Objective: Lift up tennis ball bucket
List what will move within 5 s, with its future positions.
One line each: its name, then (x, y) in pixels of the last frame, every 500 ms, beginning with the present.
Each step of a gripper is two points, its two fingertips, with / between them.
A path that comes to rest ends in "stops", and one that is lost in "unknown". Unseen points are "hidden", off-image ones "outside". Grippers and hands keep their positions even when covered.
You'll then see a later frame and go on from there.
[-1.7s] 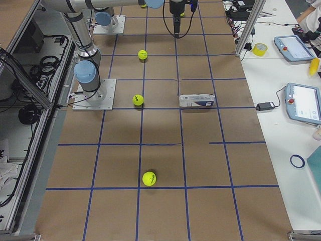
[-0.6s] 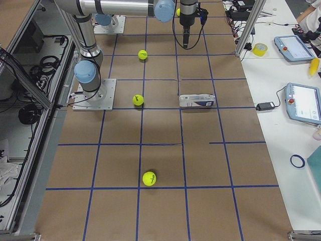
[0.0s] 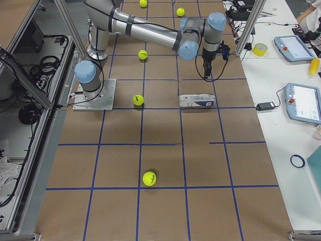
clear tennis ball can with white label: (197, 101) (197, 101) (197, 100) (198, 96) (199, 92) (194, 76) (189, 60) (185, 49) (182, 48) (180, 47) (180, 47)
robot's right gripper: (205, 67)/(205, 78) (212, 89)/(213, 100) (210, 94)/(212, 105) (210, 96)/(212, 106) (213, 84)/(217, 93) (203, 59)/(211, 65) (189, 40)/(198, 41) (180, 40)/(189, 39) (175, 37)/(184, 36) (174, 36)/(185, 34) (179, 33)/(190, 32)

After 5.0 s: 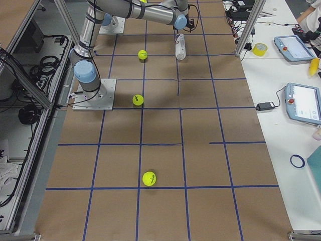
clear tennis ball can with white label: (180, 47) (180, 47) (179, 47) (179, 47) (179, 47) (179, 47) (179, 47) (179, 47) (180, 49) (183, 44) (187, 35)
robot's left gripper: outside outside outside (179, 15)/(181, 19) (180, 25)/(183, 27) (182, 32)/(185, 32) (182, 35)/(185, 35) (180, 38)/(183, 38) (179, 40)/(181, 40) (183, 38)/(185, 38) (193, 26)/(194, 26)
robot's right gripper: (179, 33)/(190, 32) (184, 30)/(195, 33) (183, 31)/(192, 39) (179, 24)/(182, 34) (178, 25)/(179, 34) (178, 25)/(179, 35) (178, 25)/(179, 35) (178, 24)/(179, 34) (178, 24)/(179, 34) (177, 26)/(178, 36) (174, 29)/(175, 38)

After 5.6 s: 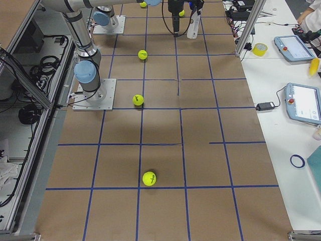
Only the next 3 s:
robot's left gripper: (199, 15)/(199, 15) (200, 17)/(200, 17) (197, 23)/(197, 24) (196, 24)/(196, 26) (195, 14)/(195, 21) outside/(189, 1) outside

